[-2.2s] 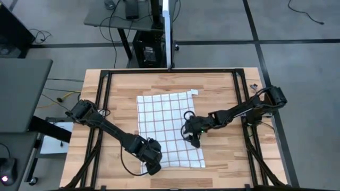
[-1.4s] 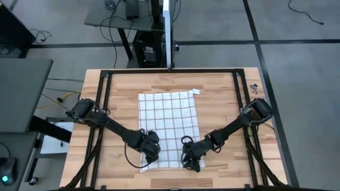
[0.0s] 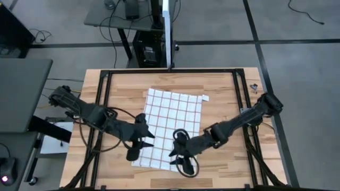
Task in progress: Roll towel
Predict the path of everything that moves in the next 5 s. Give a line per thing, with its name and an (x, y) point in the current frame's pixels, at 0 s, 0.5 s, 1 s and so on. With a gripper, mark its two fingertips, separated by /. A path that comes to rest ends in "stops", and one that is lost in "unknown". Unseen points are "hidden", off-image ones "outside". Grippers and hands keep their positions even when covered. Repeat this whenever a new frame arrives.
white checkered towel: (169, 130) (169, 130) (169, 130) (169, 130) (169, 130) (169, 130) (169, 130) (169, 130) (169, 130) (169, 132) (169, 143)
robot's left gripper: (154, 139)/(153, 146) (135, 148)/(134, 157) (138, 166)/(136, 175) (140, 161)/(140, 169) (141, 157)/(141, 164) (139, 158)/(139, 166) (139, 159)/(139, 166) (139, 159)/(138, 166) (139, 159)/(139, 164) (137, 165)/(137, 165) (135, 178)/(135, 178)
robot's right gripper: (172, 166)/(171, 159) (189, 169)/(189, 159) (183, 177)/(185, 167) (182, 178)/(185, 169) (183, 178)/(184, 170) (184, 179)/(185, 171) (187, 173)/(187, 166) (188, 171)/(188, 164) (188, 172)/(188, 167) (189, 174)/(189, 174) (191, 188)/(191, 188)

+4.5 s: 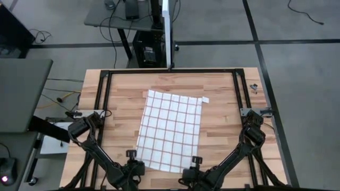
white checkered towel: (169, 132) (169, 143) (169, 143) (170, 141) (170, 139) (171, 138) (171, 138) (171, 138) (169, 136) stops
robot's left gripper: (137, 165)/(137, 165) (135, 178)/(135, 178) (135, 178)/(135, 178) (139, 165)/(139, 165) (140, 157)/(140, 157) (141, 151)/(141, 154) (141, 145)/(141, 149) (144, 156)/(144, 161) (142, 155)/(143, 160) (148, 146)/(150, 151) (146, 152)/(145, 161)
robot's right gripper: (189, 174)/(189, 174) (191, 188)/(191, 188) (193, 186)/(193, 186) (194, 171)/(194, 171) (193, 165)/(193, 165) (193, 164)/(195, 160) (193, 163)/(196, 156) (190, 169)/(191, 162) (193, 161)/(194, 154) (195, 154)/(194, 146) (195, 167)/(193, 157)

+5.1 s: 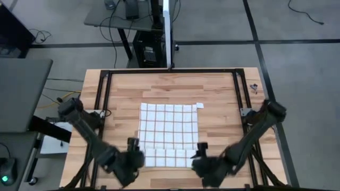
white checkered towel: (168, 136) (168, 136) (168, 136) (168, 136) (168, 136) (168, 140) (167, 143) (167, 146) (167, 143) (167, 141) (167, 138)
robot's left gripper: (143, 154)/(142, 162) (144, 163)/(143, 171) (144, 162)/(144, 169) (144, 162)/(144, 169) (144, 162)/(144, 169) (145, 165)/(145, 166) (141, 179)/(141, 179) (138, 173)/(138, 173) (140, 158)/(140, 158) (139, 154)/(139, 154) (140, 152)/(140, 153)
robot's right gripper: (192, 169)/(191, 159) (186, 171)/(187, 162) (187, 170)/(187, 161) (190, 170)/(190, 161) (190, 166)/(189, 157) (190, 165)/(190, 163) (192, 176)/(192, 176) (189, 182)/(189, 182) (190, 169)/(190, 169) (187, 162)/(187, 162) (187, 161)/(188, 158)

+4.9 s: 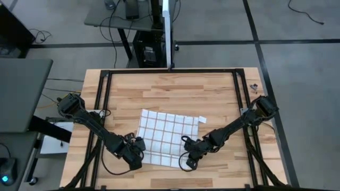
robot's left gripper: (140, 153)/(140, 153) (137, 142)/(138, 146) (140, 157)/(140, 160) (140, 147)/(140, 151) (148, 148)/(148, 151) (150, 153)/(149, 160) (147, 162)/(147, 170) (145, 160)/(145, 166) (146, 157)/(146, 164) (146, 157)/(147, 163) (146, 156)/(147, 161)
robot's right gripper: (188, 161)/(188, 160) (186, 159)/(188, 154) (182, 169)/(183, 163) (188, 166)/(189, 161) (190, 162)/(190, 158) (195, 170)/(193, 160) (190, 169)/(190, 159) (190, 166)/(190, 156) (191, 169)/(191, 159) (190, 165)/(190, 157) (190, 162)/(190, 155)

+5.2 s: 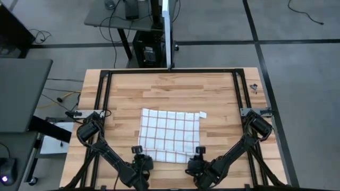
white checkered towel: (169, 136) (168, 143) (167, 146) (167, 143) (165, 139) (164, 134) (163, 132) stops
robot's left gripper: (145, 157)/(145, 157) (144, 170)/(144, 170) (142, 162)/(142, 162) (142, 157)/(142, 157) (141, 153)/(141, 155) (138, 149)/(139, 151) (139, 142)/(141, 147) (138, 130)/(140, 136) (146, 144)/(148, 150) (145, 146)/(147, 151) (139, 141)/(141, 147)
robot's right gripper: (191, 161)/(191, 159) (194, 170)/(194, 169) (192, 170)/(192, 170) (192, 159)/(192, 159) (189, 154)/(189, 152) (187, 142)/(188, 140) (186, 140)/(188, 137) (185, 132)/(188, 125) (185, 145)/(185, 136) (181, 151)/(181, 141) (180, 148)/(180, 139)

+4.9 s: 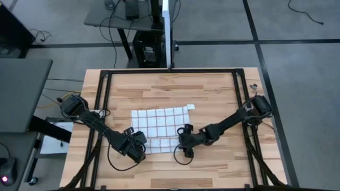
white checkered towel: (161, 131) (161, 131) (161, 131) (161, 131) (161, 131) (162, 131) (163, 131) (163, 132) (163, 134) (163, 138) (164, 137)
robot's left gripper: (140, 142)/(142, 147) (140, 138)/(141, 144) (146, 142)/(146, 149) (138, 148)/(138, 156) (139, 147)/(140, 155) (141, 146)/(143, 154) (141, 146)/(142, 153) (141, 146)/(143, 154) (144, 147)/(144, 148) (141, 162)/(141, 163) (143, 152)/(143, 152)
robot's right gripper: (180, 148)/(180, 139) (176, 143)/(177, 133) (185, 151)/(183, 140) (185, 154)/(184, 144) (184, 152)/(184, 142) (183, 152)/(183, 142) (184, 154)/(183, 144) (184, 154)/(184, 145) (185, 154)/(185, 149) (188, 164)/(188, 164) (187, 158)/(187, 157)

